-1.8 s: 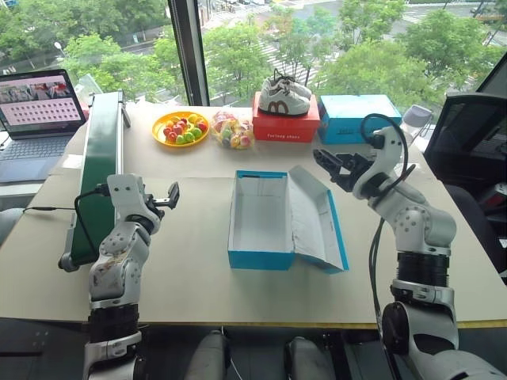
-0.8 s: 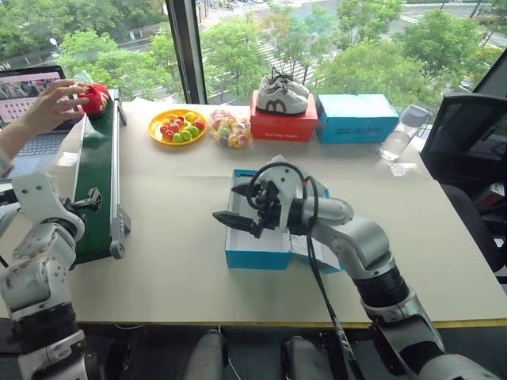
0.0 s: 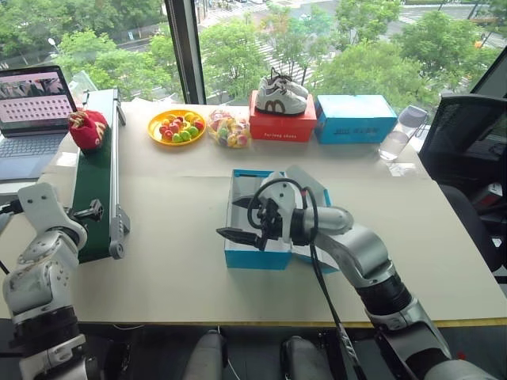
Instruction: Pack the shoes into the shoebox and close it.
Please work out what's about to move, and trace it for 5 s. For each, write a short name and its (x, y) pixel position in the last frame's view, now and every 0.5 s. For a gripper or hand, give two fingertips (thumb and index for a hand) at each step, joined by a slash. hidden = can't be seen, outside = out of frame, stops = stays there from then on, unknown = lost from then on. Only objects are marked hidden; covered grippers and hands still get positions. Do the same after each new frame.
red shoe: (88, 130) (85, 153) (83, 178) (94, 169) (189, 143) (225, 149) (248, 152) (263, 170) (280, 209) (272, 216) (269, 218)
left gripper: (55, 201)/(97, 201) (58, 205)/(100, 205) (62, 207)/(102, 209) (78, 183)/(115, 184) (179, 155)/(206, 160) (213, 163)/(239, 170) (232, 176)/(259, 185) (228, 193)/(256, 205) (226, 200)/(251, 216) (221, 201)/(248, 217) (214, 205)/(240, 223)
right gripper: (232, 203)/(216, 230) (236, 204)/(220, 231) (239, 203)/(223, 230) (245, 194)/(227, 217) (246, 158)/(238, 161) (247, 156)/(240, 154) (249, 156)/(244, 150) (265, 174)/(261, 168) (279, 206)/(276, 203) (265, 188)/(259, 190) (264, 156)/(246, 164)
human hand on the left: outside outside (2, 180)/(11, 185) (3, 179)/(10, 185) (1, 180)/(4, 195) (1, 181)/(6, 196) (2, 182)/(8, 193) stops

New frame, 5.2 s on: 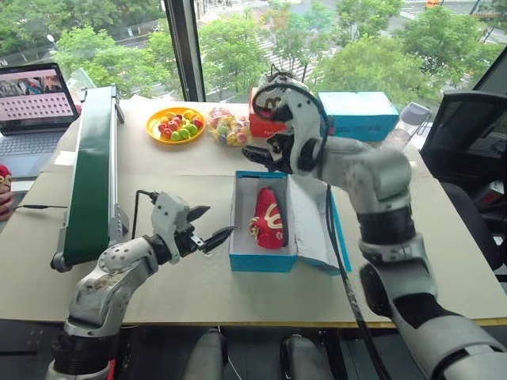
red shoe: (3, 176) (4, 174) (8, 123) (81, 100) (94, 108) (89, 129) (85, 154) (81, 183) (81, 197) (86, 193) (152, 163)
left gripper: (210, 207)/(236, 227) (84, 192)/(120, 189) (84, 195)/(120, 192) (91, 191)/(130, 190) (93, 193)/(132, 191) (86, 200)/(125, 200) (65, 184)/(104, 183) (58, 194)/(94, 193) (62, 206)/(86, 204) (68, 202)/(88, 199) (137, 175)/(153, 173)
right gripper: (267, 140)/(242, 150) (253, 197)/(239, 225) (255, 203)/(240, 232) (259, 199)/(242, 226) (262, 198)/(245, 224) (264, 198)/(246, 223) (263, 198)/(245, 223) (263, 198)/(245, 223) (264, 197)/(245, 223) (265, 195)/(245, 221) (259, 174)/(244, 191)
human hand on the left: (3, 183)/(12, 193) (3, 181)/(12, 187) (11, 129)/(25, 131) (57, 86)/(68, 94) (15, 145)/(22, 151) (2, 165)/(7, 170) (2, 176)/(8, 179) (2, 170)/(8, 176) (8, 164)/(14, 172) stops

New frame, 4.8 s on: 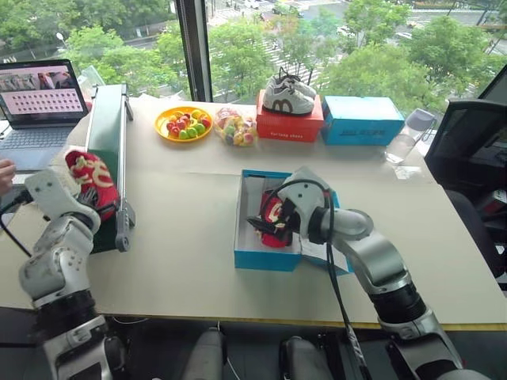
red shoe: (274, 218) (272, 218) (269, 218) (269, 218) (267, 218) (265, 218) (265, 218) (258, 216) (251, 216) (259, 213) (262, 211)
red shoe: (93, 184) (240, 133) (252, 134) (257, 136) (268, 138) (272, 167) (256, 202) (240, 217) (230, 218) (236, 213) (238, 213)
blue shoebox with hinged lid: (288, 221) (287, 221) (285, 221) (284, 221) (282, 221) (280, 220) (280, 220) (271, 218) (262, 219) (271, 217) (274, 215)
left gripper: (76, 195)/(94, 191) (227, 146)/(241, 147) (237, 146)/(250, 146) (237, 148)/(253, 149) (229, 167)/(246, 173) (198, 213)/(212, 226) (199, 220)/(213, 233) (202, 222)/(215, 236) (205, 222)/(218, 236) (207, 222)/(220, 236) (210, 222)/(222, 236)
right gripper: (266, 194)/(246, 219) (247, 144)/(241, 148) (257, 141)/(252, 139) (262, 141)/(257, 137) (274, 145)/(269, 141) (278, 170)/(273, 166) (263, 198)/(258, 200) (247, 211)/(243, 216) (236, 213)/(232, 219) (245, 196)/(239, 201) (269, 188)/(264, 193)
human hand on the left: (11, 161)/(16, 168) (3, 162)/(6, 177) (3, 165)/(6, 178) (3, 169)/(6, 179) (2, 176)/(5, 184) (1, 182)/(4, 190) (1, 182)/(4, 190) outside outside outside outside

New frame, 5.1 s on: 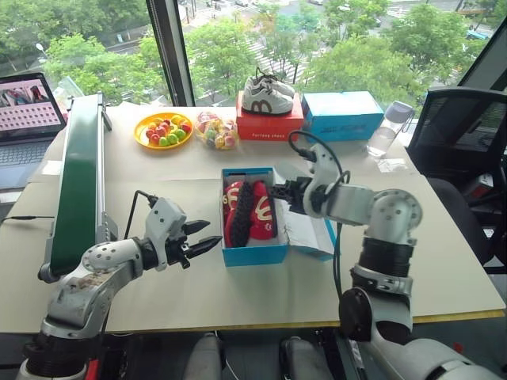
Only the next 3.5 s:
blue shoebox with hinged lid: (274, 215) (272, 216) (273, 215) (281, 209) (266, 207) (249, 214) (253, 214) (257, 214)
left gripper: (211, 222)/(223, 237) (214, 222)/(226, 237) (185, 221)/(196, 237) (193, 219)/(204, 236) (195, 217)/(206, 234) (194, 215)/(206, 230) (187, 211)/(201, 223) (180, 207)/(197, 217)
right gripper: (274, 188)/(269, 192) (292, 268)/(288, 271) (301, 262)/(296, 265) (330, 232)/(324, 235) (308, 200)/(303, 203) (256, 196)/(251, 198) (251, 183)/(245, 185) (247, 170)/(240, 172)

